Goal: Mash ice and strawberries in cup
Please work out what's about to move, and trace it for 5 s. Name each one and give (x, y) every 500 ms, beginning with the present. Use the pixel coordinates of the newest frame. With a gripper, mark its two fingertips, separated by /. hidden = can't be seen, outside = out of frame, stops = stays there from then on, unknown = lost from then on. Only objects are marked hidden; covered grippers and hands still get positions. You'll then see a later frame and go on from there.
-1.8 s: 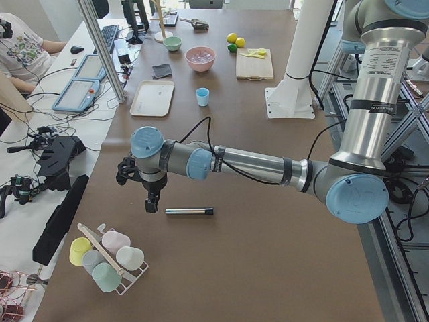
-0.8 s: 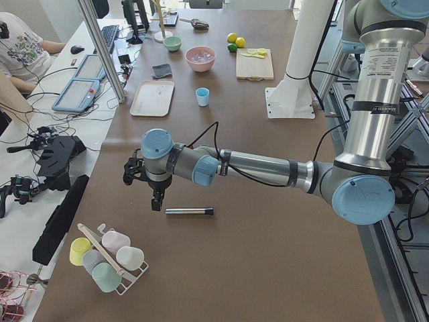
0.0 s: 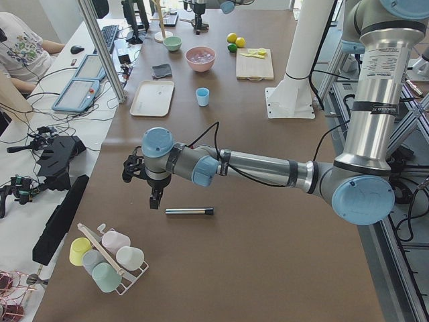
robot's right gripper: (196, 37)/(194, 31) (199, 50)/(195, 43) (201, 56)/(196, 48) (203, 58)/(198, 50) (205, 60)/(200, 51) (205, 61)/(201, 53) (204, 61)/(200, 54) (200, 60)/(198, 54) (198, 61)/(198, 55) (199, 62)/(200, 56) (200, 63)/(201, 59)

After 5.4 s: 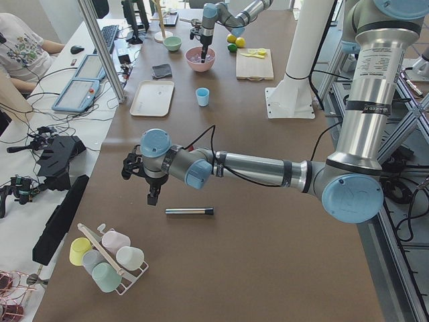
clear ice cube: (202, 61) (202, 61) (202, 61) (202, 61) (202, 59) (203, 61) (207, 73) (208, 81) (204, 85) (202, 87) (201, 89)
robot's right gripper: (201, 64)/(202, 60) (201, 64)/(201, 61) (200, 64)/(201, 61) (200, 65)/(201, 62) (199, 62)/(200, 60) (200, 62)/(200, 60) (205, 73)/(205, 71) (204, 85)/(204, 83) (201, 88)/(201, 85) stops

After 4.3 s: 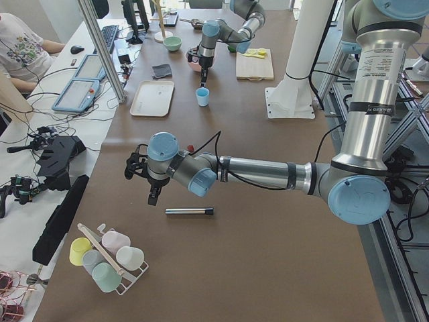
robot's right gripper: (200, 88)/(200, 85) (198, 88)/(198, 86) (198, 91)/(198, 88) (199, 93)/(199, 90) (198, 96)/(198, 88) (187, 83)/(187, 75) (188, 62)/(186, 56) (196, 54)/(193, 49) (194, 59)/(192, 54) (196, 56)/(195, 52) (200, 62)/(198, 57)

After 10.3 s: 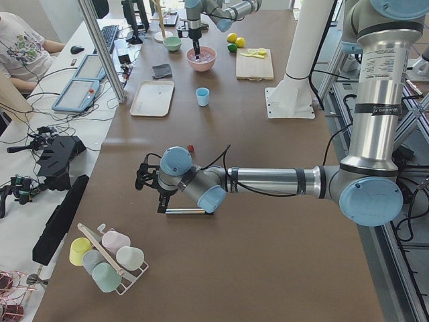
clear ice cube: (198, 60) (202, 72) (205, 83) (204, 86) (202, 89) (201, 91) hidden hidden hidden hidden hidden
robot's right gripper: (195, 60)/(195, 58) (199, 72)/(199, 69) (202, 85)/(202, 82) (201, 89)/(201, 86) (199, 90)/(200, 87) (198, 91)/(198, 88) (198, 93)/(198, 87) (195, 88)/(195, 79) (194, 72)/(193, 65) (195, 60)/(195, 52) (197, 56)/(198, 49)

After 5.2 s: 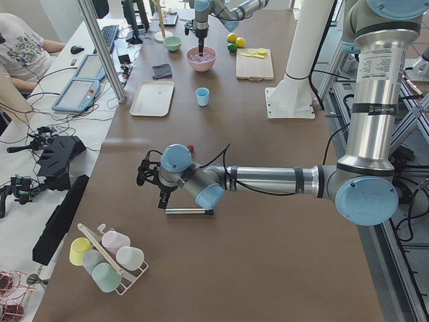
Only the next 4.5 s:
robot's right gripper: (198, 57)/(199, 50) (201, 60)/(202, 53) (202, 62)/(203, 55) (200, 66)/(199, 59) (199, 64)/(199, 58) (200, 61)/(200, 55) (202, 63)/(201, 57) stops

